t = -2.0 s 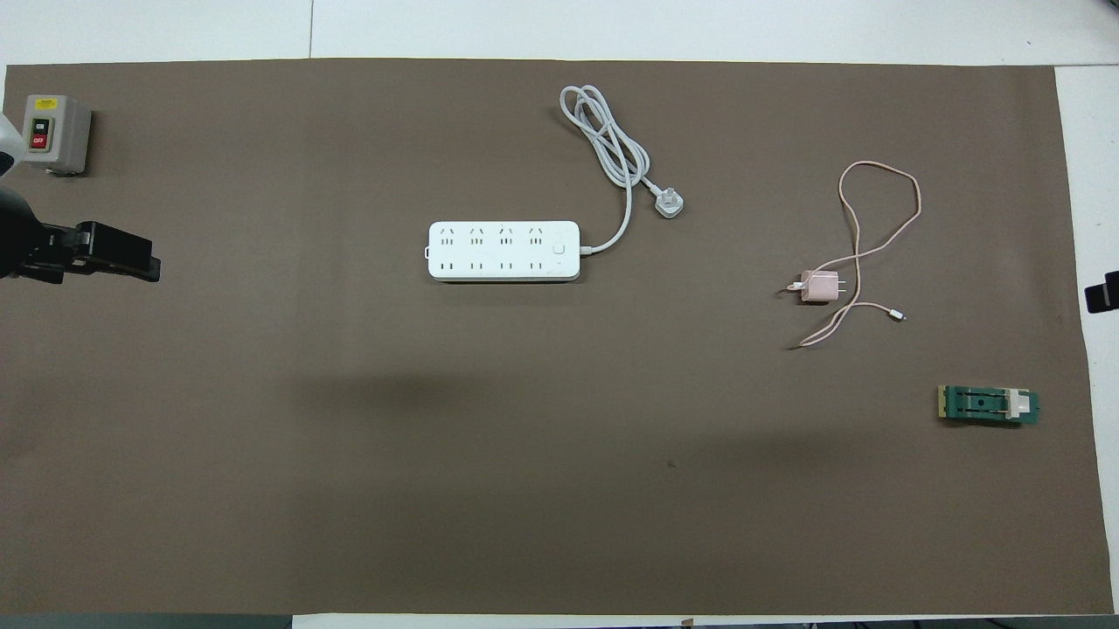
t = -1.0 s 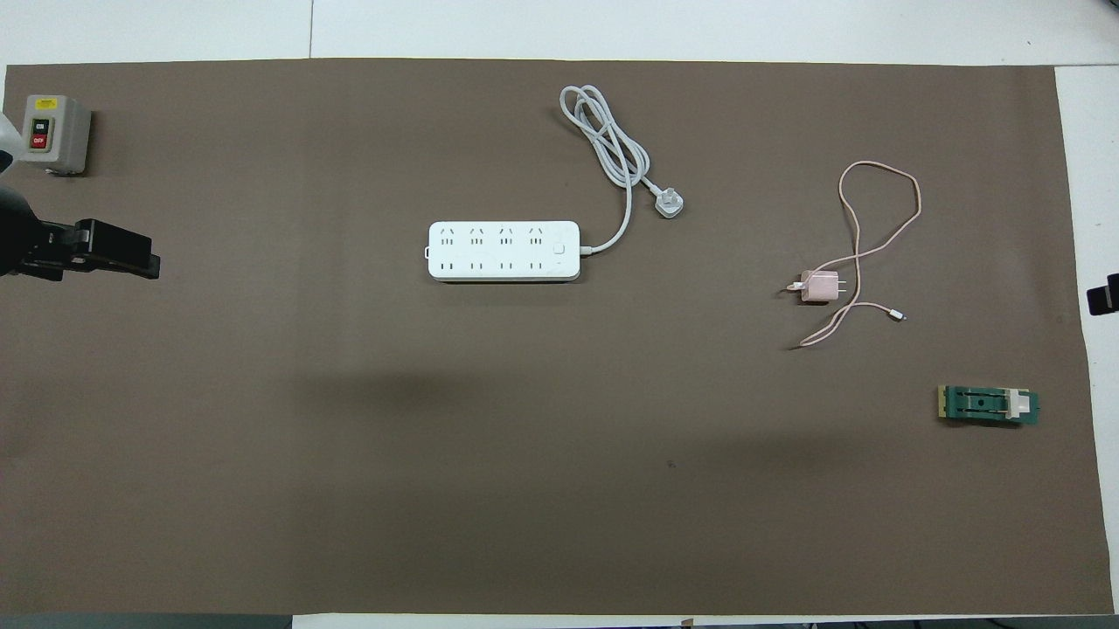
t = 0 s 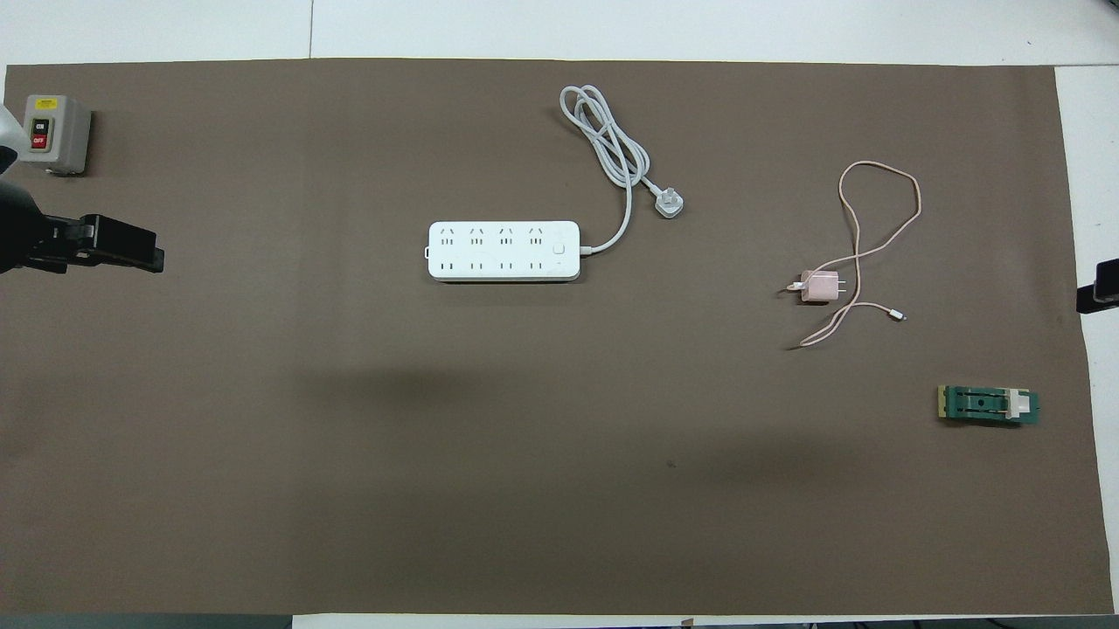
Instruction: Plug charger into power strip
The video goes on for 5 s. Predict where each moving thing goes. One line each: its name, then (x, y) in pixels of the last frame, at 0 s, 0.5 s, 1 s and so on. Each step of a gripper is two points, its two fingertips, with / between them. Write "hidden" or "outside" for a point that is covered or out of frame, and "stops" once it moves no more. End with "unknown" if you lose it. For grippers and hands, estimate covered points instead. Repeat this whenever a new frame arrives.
robot's left gripper: (152, 261)/(60, 262) (180, 262)/(88, 260) (246, 280)/(169, 279) (333, 312)/(290, 319) (407, 282)/(399, 297) (501, 258)/(509, 276) (540, 239)/(550, 257) (543, 236)/(545, 256) (553, 248)/(552, 268) (564, 250)/(563, 270) (567, 233)/(569, 256)
robot's right gripper: outside/(1088, 301) (1113, 341)/(1030, 284) (1011, 314)/(970, 241) (942, 295)/(919, 223) (903, 310)/(884, 244) (868, 310)/(855, 247) (851, 319)/(838, 259) (838, 310)/(826, 250) (831, 315)/(819, 256) (830, 316)/(818, 258) (822, 308)/(814, 271)

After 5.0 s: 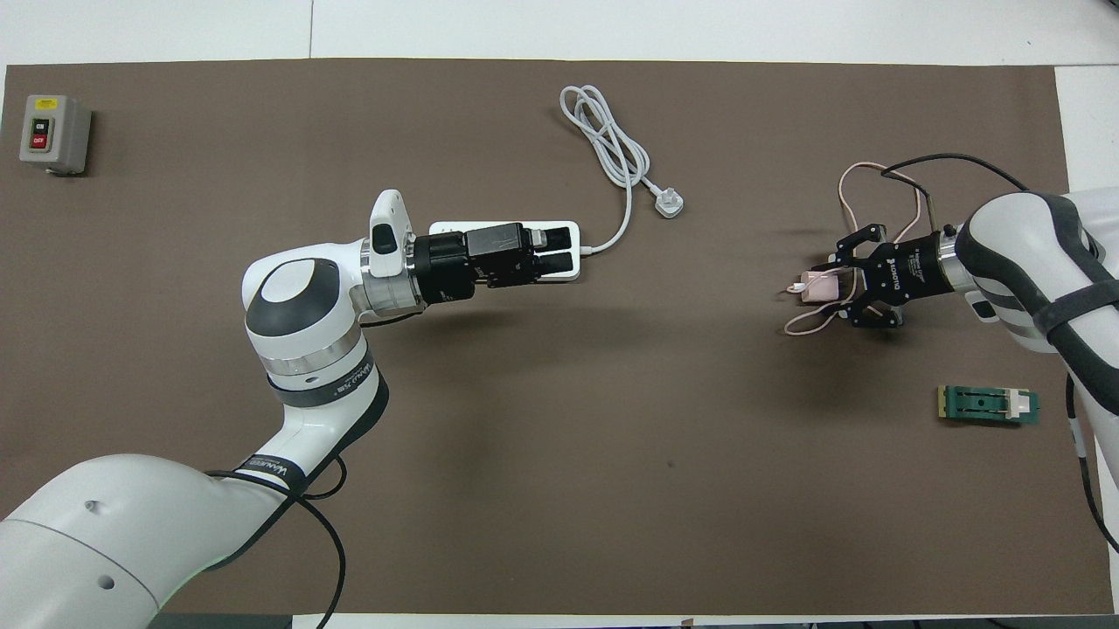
pink charger with cable: (818, 287) (815, 288) (793, 263) (756, 257) (713, 250) (657, 243) (611, 244) (600, 245) stops
robot's left gripper: (566, 234)/(568, 257) (575, 234)/(577, 257) (576, 237)/(577, 256) (575, 236)/(575, 255) (574, 235)/(574, 255) (586, 243)/(583, 261) (593, 246)/(589, 263) (597, 246)/(591, 264) (606, 240)/(598, 254) (609, 229)/(600, 244) (610, 229)/(600, 242)
robot's right gripper: (822, 309)/(814, 269) (818, 304)/(811, 273) (796, 281)/(790, 249) (758, 276)/(750, 241) (715, 271)/(708, 234) (656, 265)/(650, 227) (608, 267)/(603, 229) stops

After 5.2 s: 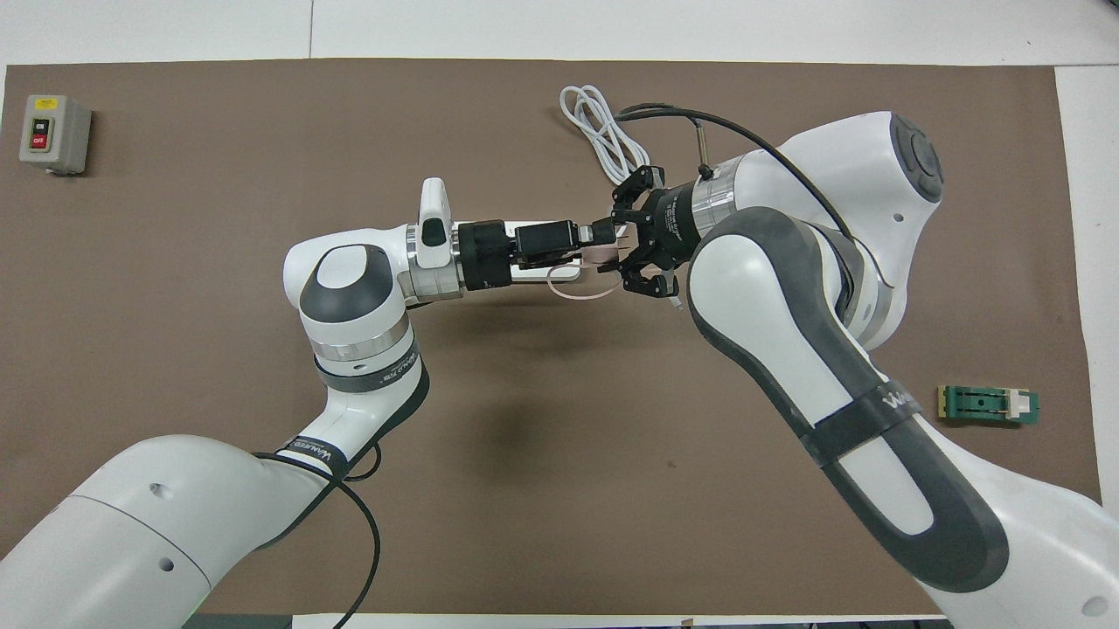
pink charger with cable: (600, 245) (598, 243) (598, 243) (599, 243) (600, 243) (601, 245) (601, 244) (584, 231) (557, 219) (528, 267) (522, 267)
robot's left gripper: (610, 229)/(601, 242) (607, 227)/(597, 240) (606, 229)/(595, 241) (609, 230)/(599, 240) (615, 234)/(610, 238) (616, 236)/(612, 240) (616, 235)/(611, 239) (600, 223)/(594, 229) (570, 191)/(564, 203) (538, 249)/(531, 261) (540, 248)/(530, 257)
robot's right gripper: (604, 266)/(599, 228) (602, 265)/(597, 227) (601, 265)/(597, 226) (601, 265)/(597, 226) (601, 265)/(596, 227) (603, 273)/(597, 218) (609, 279)/(602, 206) (648, 256)/(643, 181) (747, 238)/(734, 160) (844, 235)/(807, 165) (937, 231)/(874, 185)

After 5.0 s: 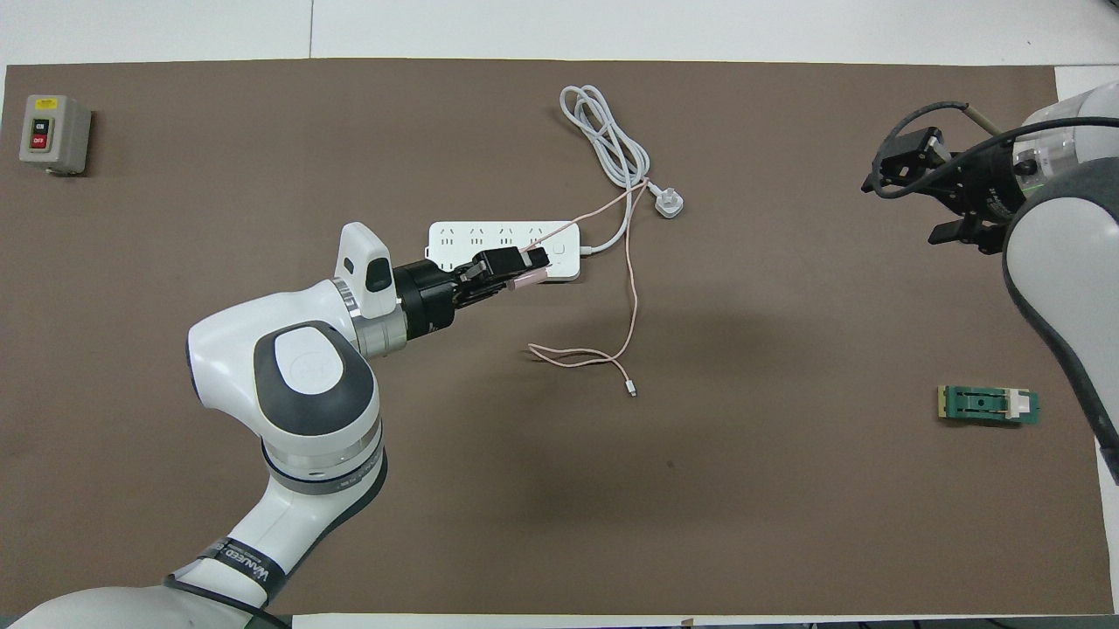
pink charger with cable: (528, 271) (449, 238) (329, 247) (225, 274) (171, 285) (137, 285) (59, 304) hidden (110, 284) (243, 232) (350, 231)
robot's left gripper: (541, 252)/(531, 261) (461, 218)/(447, 222) (353, 239)/(334, 238) (239, 278)/(212, 277) (201, 285)/(174, 285) (164, 286)/(134, 286) (105, 300)/(75, 307) outside (124, 267)/(107, 291) (248, 221)/(249, 248) (346, 220)/(347, 245)
robot's right gripper: (930, 232)/(869, 184) (1011, 225)/(931, 207) (1066, 260)/(975, 256) outside/(1039, 297) outside/(1083, 310) stops

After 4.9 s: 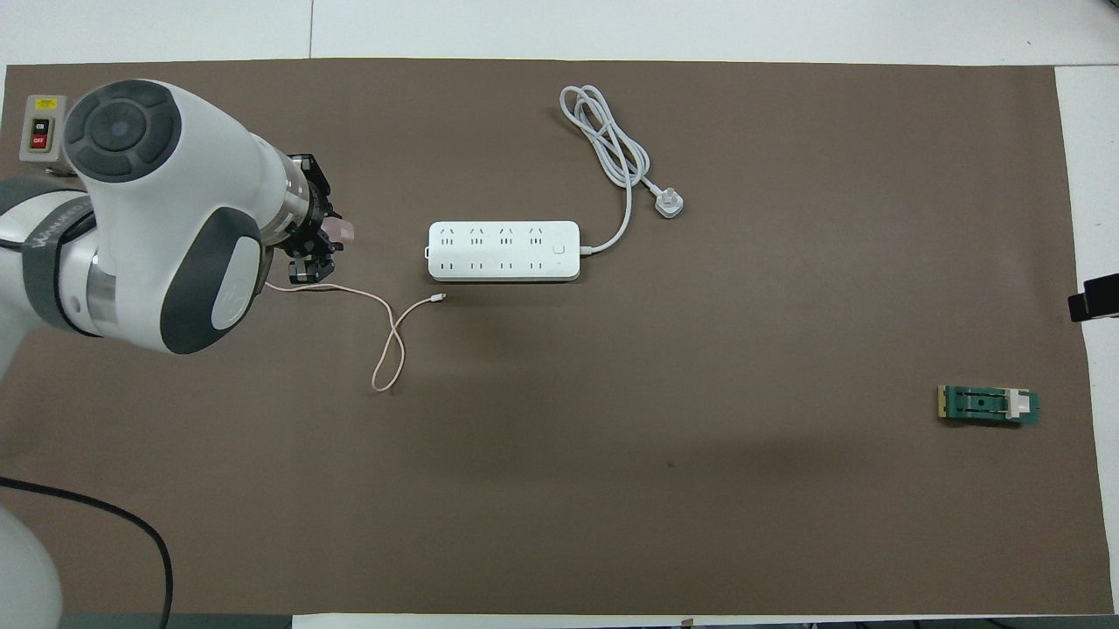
pink charger with cable: (336, 231) (400, 232) (417, 229) (429, 227) (449, 246) (446, 260) stops
robot's left gripper: (332, 221)/(333, 246) (395, 229)/(395, 251) (413, 224)/(413, 245) (423, 217)/(423, 238) (446, 237)/(445, 258) (440, 251)/(439, 272) stops

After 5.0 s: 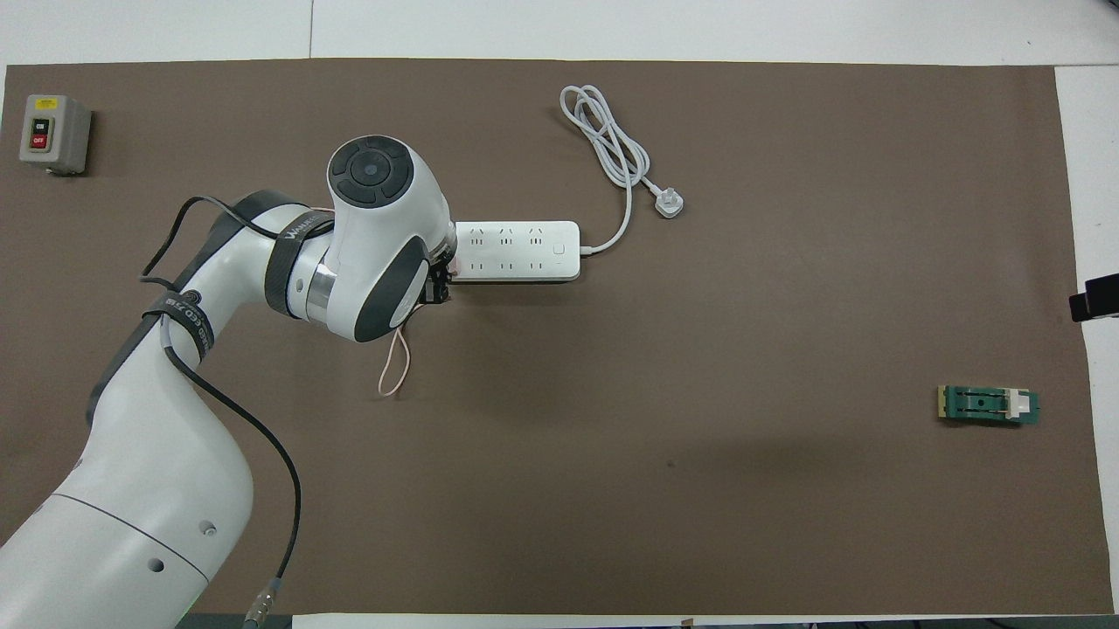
robot's left gripper: (443, 256)/(443, 277) (443, 256)/(443, 277) (444, 256)/(443, 278) (444, 257)/(443, 278) (444, 257)/(441, 277) (445, 256)/(442, 277) (445, 256)/(442, 277) (452, 238)/(445, 296) stops

